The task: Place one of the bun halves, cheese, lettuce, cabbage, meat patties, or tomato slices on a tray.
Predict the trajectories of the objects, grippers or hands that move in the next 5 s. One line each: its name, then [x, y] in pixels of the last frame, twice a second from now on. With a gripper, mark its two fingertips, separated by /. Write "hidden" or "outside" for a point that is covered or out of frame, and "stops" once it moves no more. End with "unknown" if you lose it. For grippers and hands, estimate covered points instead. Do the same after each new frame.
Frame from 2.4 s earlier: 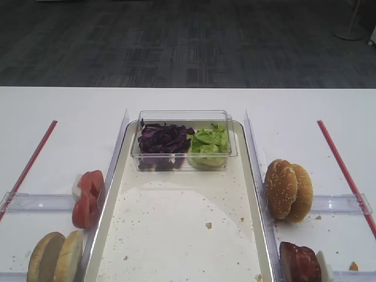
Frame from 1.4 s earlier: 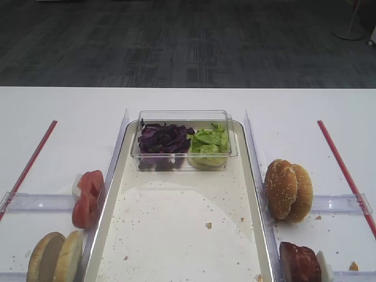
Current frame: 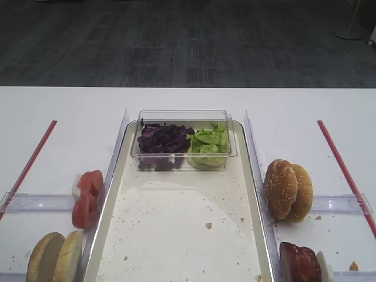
robot's left gripper: outside outside outside outside/[31, 234] [44, 268]/[87, 273] [53, 267]/[95, 272] [63, 268]/[98, 272] [65, 264]/[94, 268] [63, 260]/[86, 264] [66, 261]/[82, 264] [65, 261]/[74, 263]

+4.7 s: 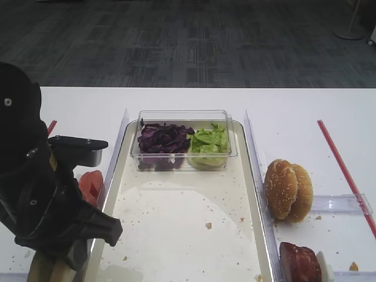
plain bottom bun half: [66, 260] [65, 260] [80, 241] [88, 224] [127, 218] [160, 219] [173, 212] [175, 227] [179, 219] [177, 222] [174, 219]
robot's left gripper: [67, 260]/[79, 263] [66, 260]/[74, 262] [75, 229]/[84, 231] [84, 207]/[92, 209] [130, 200]/[137, 202] [158, 208]/[164, 208] [166, 199]/[170, 197] [168, 217]/[172, 215] [173, 207]/[178, 205] [167, 210]/[171, 208] [165, 208]/[169, 206]

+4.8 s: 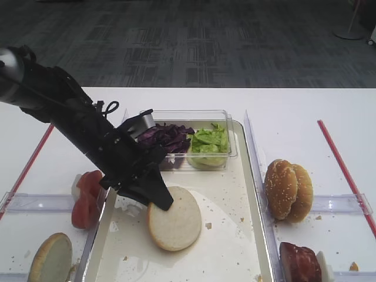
plain bottom bun half: [174, 219] [174, 219] [176, 224] [177, 226] stops
robot's left gripper: [165, 208]/[169, 206] [164, 208]/[169, 206] [160, 206]/[173, 203] [157, 205]/[177, 201] [157, 202]/[177, 198] [140, 174]/[163, 178] [118, 123]/[142, 133] [74, 112]/[100, 121] [27, 107]/[56, 113] [27, 108]/[56, 112] [9, 107]/[42, 110]

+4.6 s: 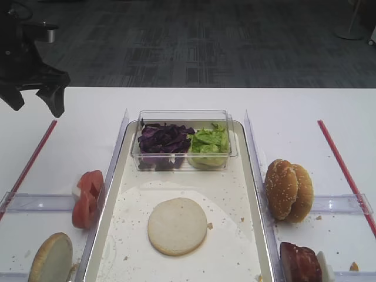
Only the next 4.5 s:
robot's left gripper: [26, 107]/[56, 111] [2, 108]/[35, 111] outside outside outside stops

